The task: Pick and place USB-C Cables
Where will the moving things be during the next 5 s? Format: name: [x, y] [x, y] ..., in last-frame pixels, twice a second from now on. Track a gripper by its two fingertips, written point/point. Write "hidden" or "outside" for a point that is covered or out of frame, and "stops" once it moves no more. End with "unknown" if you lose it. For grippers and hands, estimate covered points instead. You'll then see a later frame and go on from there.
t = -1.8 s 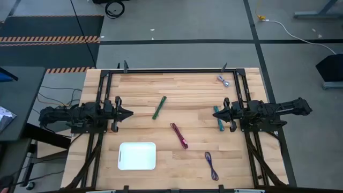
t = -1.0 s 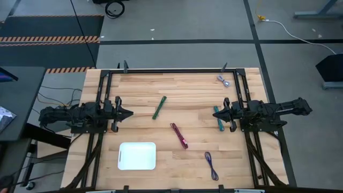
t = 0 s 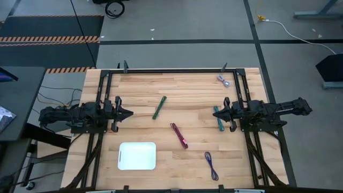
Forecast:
robot's left gripper: [134, 113]/[134, 114] [134, 113]/[134, 114] [131, 113]/[131, 114] [126, 101]/[126, 103] [133, 80]/[140, 88] [153, 73]/[159, 80] [157, 83]/[163, 91] [158, 96]/[163, 103] [156, 101]/[161, 106] [158, 104]/[162, 108] [158, 104]/[159, 105]
robot's right gripper: [213, 114]/[213, 114] [218, 108]/[217, 107] [219, 99]/[220, 98] [215, 92]/[219, 85] [206, 92]/[211, 84] [203, 92]/[208, 85] [202, 96]/[207, 88] [202, 97]/[206, 89] [202, 97]/[206, 89] [202, 99]/[206, 91] [202, 100]/[206, 92]

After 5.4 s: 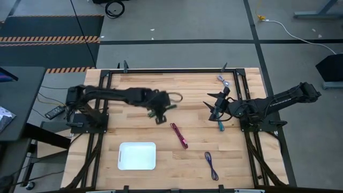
green coiled cable: [162, 111] [145, 137] hidden hidden hidden hidden hidden [139, 154] stops
robot's left gripper: [166, 110]/[166, 110] [149, 136]/[149, 137] [145, 148]/[145, 150] [140, 151]/[140, 152] [143, 153]/[143, 154] [139, 155]/[139, 156] [143, 157]/[143, 158] [143, 153]/[143, 158] [149, 147]/[148, 153] [169, 132]/[167, 138] [179, 123]/[176, 129]
robot's right gripper: [203, 102]/[207, 94] [203, 102]/[207, 95] [203, 105]/[206, 97] [203, 105]/[206, 98] [202, 108]/[205, 100] [202, 109]/[205, 102] [203, 111]/[206, 104] [203, 112]/[206, 105] [203, 112]/[206, 105] [203, 116]/[205, 109] [207, 124]/[207, 117]

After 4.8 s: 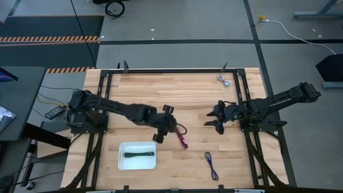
dark red coiled cable: [179, 136] [179, 136] [179, 136] [180, 135] [177, 136] [168, 140] [159, 143] [147, 153] [138, 153] stops
robot's left gripper: [174, 124]/[172, 130] [180, 127]/[178, 132] [178, 130]/[175, 134] [178, 129]/[175, 133] [176, 126]/[176, 127] [170, 130]/[170, 131] [154, 140]/[154, 141] [140, 157]/[141, 158] [130, 154]/[130, 154] [131, 156]/[131, 157] [132, 150]/[133, 156]
robot's right gripper: [206, 123]/[207, 116] [207, 126]/[208, 119] [207, 126]/[207, 119] [206, 126]/[207, 119] [206, 126]/[207, 119] [207, 126]/[207, 119] [206, 125]/[207, 118] [208, 131]/[207, 124] stops

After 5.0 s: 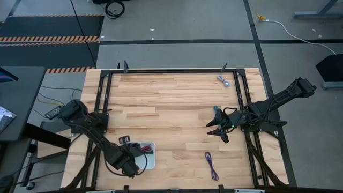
teal coiled cable: [219, 118] [219, 118] [219, 118] [219, 118] [219, 118] [219, 118] [218, 119] [203, 124] [181, 131] hidden hidden
robot's left gripper: [132, 150]/[133, 156] [145, 153]/[145, 160] [180, 132]/[181, 140] [194, 125]/[195, 133] [189, 118]/[190, 126] [184, 123]/[185, 131] [181, 126]/[182, 135] [165, 127]/[168, 135] [145, 139]/[149, 147] [142, 144]/[146, 152] [143, 143]/[147, 151]
robot's right gripper: [207, 134]/[206, 126] [212, 138]/[211, 131] [204, 133]/[203, 125] [202, 112]/[204, 104] [212, 117]/[216, 111] [215, 121]/[220, 115] [216, 121]/[218, 117] [199, 123]/[199, 123] [175, 132]/[175, 131] [154, 147]/[154, 146] [144, 158]/[144, 157]

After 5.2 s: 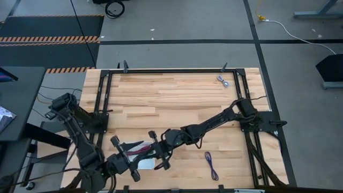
purple coiled cable: [211, 166] [211, 166] [211, 166] [211, 166] [211, 166] [211, 166] [211, 166] [211, 166] hidden hidden [203, 164]
robot's left gripper: [144, 141]/[148, 149] [146, 138]/[150, 146] [146, 139]/[150, 146] [146, 139]/[150, 146] [146, 139]/[150, 146] [155, 137]/[159, 145] [175, 131]/[177, 140] [182, 130]/[183, 139] [179, 141]/[180, 149] [181, 148]/[181, 156] [181, 148]/[181, 157]
robot's right gripper: [143, 158]/[143, 157] [142, 154]/[142, 153] [144, 153]/[142, 148] [145, 152]/[143, 146] [181, 147]/[180, 141] [206, 150]/[206, 144] [215, 166]/[217, 160] [210, 175]/[212, 169] [212, 171]/[214, 165] [209, 171]/[211, 166] [206, 165]/[206, 164]

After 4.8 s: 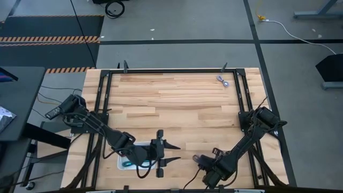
purple coiled cable: [205, 165] [200, 164] [199, 165] [199, 166] [199, 164] [198, 162] [195, 161] [192, 160] [189, 158] [188, 160] [187, 162]
robot's left gripper: [180, 149]/[181, 158] [181, 147]/[181, 155] [181, 147]/[181, 155] [181, 147]/[181, 155] [181, 147]/[181, 155] [181, 145]/[182, 154] [181, 142]/[182, 150] [183, 149]/[183, 158] [185, 156]/[184, 165] [185, 157]/[184, 167] [186, 160]/[184, 170]
robot's right gripper: [208, 167]/[208, 166] [202, 165]/[202, 165] [198, 164]/[198, 164] [200, 173]/[202, 164] [200, 170]/[203, 162] [201, 163]/[201, 162] [195, 156]/[195, 155] [198, 158]/[198, 157] [192, 158]/[192, 158] [191, 160]/[191, 159] [190, 161]/[190, 160]

